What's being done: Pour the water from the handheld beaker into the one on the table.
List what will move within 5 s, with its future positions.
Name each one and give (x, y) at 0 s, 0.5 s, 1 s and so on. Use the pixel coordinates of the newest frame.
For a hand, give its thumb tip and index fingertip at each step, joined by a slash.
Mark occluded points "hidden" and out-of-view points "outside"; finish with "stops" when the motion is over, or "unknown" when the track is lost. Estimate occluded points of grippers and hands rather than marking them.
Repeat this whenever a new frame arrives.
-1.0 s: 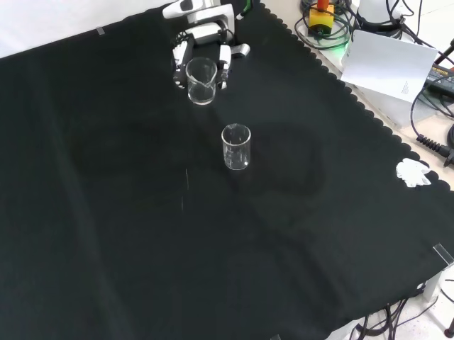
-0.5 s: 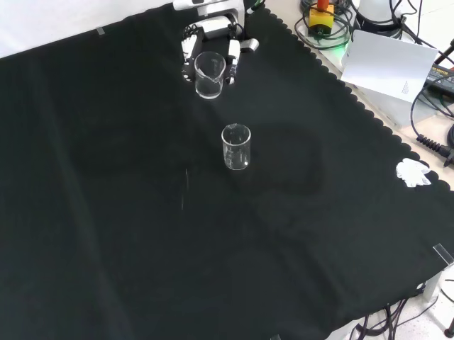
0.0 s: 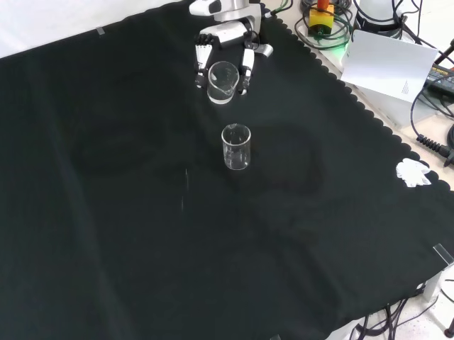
clear glass beaker with spout: (223, 82) (223, 86) (226, 89) (226, 95) (227, 100) (229, 104) (230, 107) stops
white five-fingered robot hand: (243, 92)/(200, 86) (243, 97)/(201, 90) (244, 101)/(204, 94) (244, 106)/(205, 101) (245, 110)/(206, 106) (246, 114)/(208, 110) (248, 116)/(209, 113) (248, 116)/(210, 113) (248, 116)/(211, 114) stops

